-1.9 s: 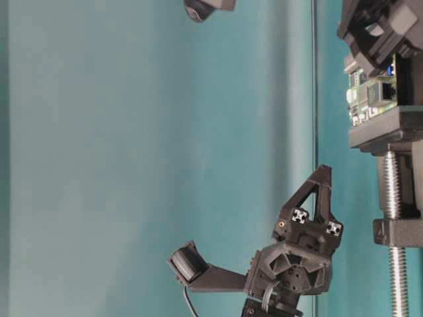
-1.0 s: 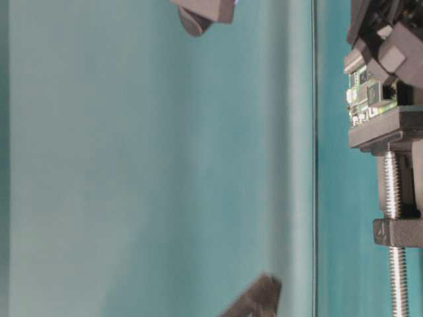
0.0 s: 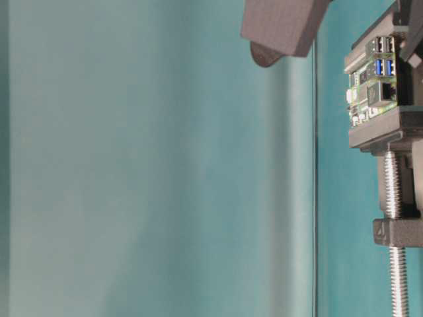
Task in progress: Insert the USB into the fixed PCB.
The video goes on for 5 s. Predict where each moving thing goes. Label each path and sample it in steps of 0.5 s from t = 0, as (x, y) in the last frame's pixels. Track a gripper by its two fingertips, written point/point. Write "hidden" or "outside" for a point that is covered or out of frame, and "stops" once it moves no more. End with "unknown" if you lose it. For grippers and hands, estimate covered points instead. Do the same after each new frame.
black USB cable plug: hidden hidden hidden hidden hidden hidden hidden hidden (418, 29) (402, 32) (395, 36)
right gripper: (401, 55)/(407, 58) (402, 54)/(407, 56) (402, 52)/(408, 55) (401, 51)/(406, 54) outside outside outside outside outside (398, 24)/(408, 32) (392, 28)/(402, 36)

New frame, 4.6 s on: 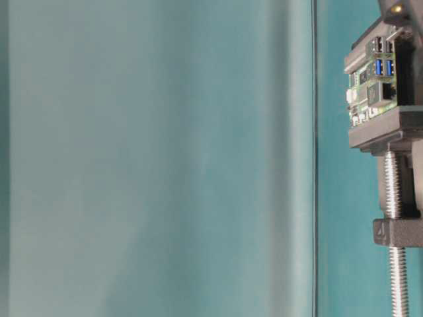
black USB cable plug: (399, 32) (395, 37) (390, 42) (385, 44) (386, 43) (386, 43) (384, 44) (383, 44) hidden hidden hidden
right gripper: (398, 24)/(408, 32) (391, 29)/(401, 37) (385, 35)/(395, 42) (379, 37)/(389, 44) (380, 36)/(390, 43) (380, 36)/(390, 44) (378, 38)/(388, 45) (377, 39)/(387, 46) (374, 41)/(384, 48) stops

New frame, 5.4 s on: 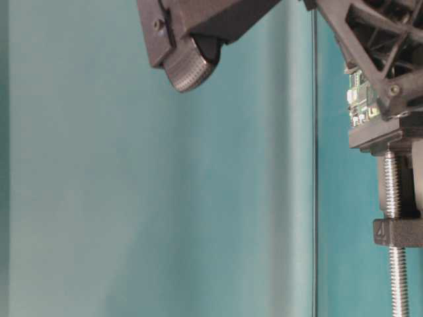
right gripper: (372, 42)/(382, 49) (370, 43)/(380, 50) (368, 43)/(378, 50) (364, 39)/(375, 53) (355, 28)/(361, 57) (350, 21)/(352, 59) outside outside outside outside outside

